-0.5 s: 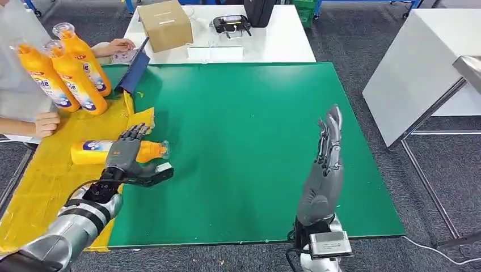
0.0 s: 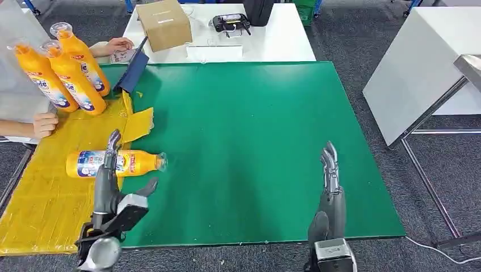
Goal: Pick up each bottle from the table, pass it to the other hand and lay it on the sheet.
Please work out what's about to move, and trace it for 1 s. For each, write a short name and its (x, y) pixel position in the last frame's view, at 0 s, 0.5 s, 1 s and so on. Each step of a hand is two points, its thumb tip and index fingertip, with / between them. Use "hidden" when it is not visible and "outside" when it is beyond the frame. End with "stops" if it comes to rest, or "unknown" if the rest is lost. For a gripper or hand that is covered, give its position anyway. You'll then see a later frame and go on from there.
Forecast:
left robot hand: (156, 179)/(117, 131) (162, 222)/(140, 168) (166, 224)/(146, 174)
right robot hand: (320, 213)/(329, 142) (316, 220)/(344, 166) (300, 219)/(345, 171)
human hand on the left: (53, 113)/(58, 117) (64, 120)/(70, 128) (102, 148)/(107, 176)

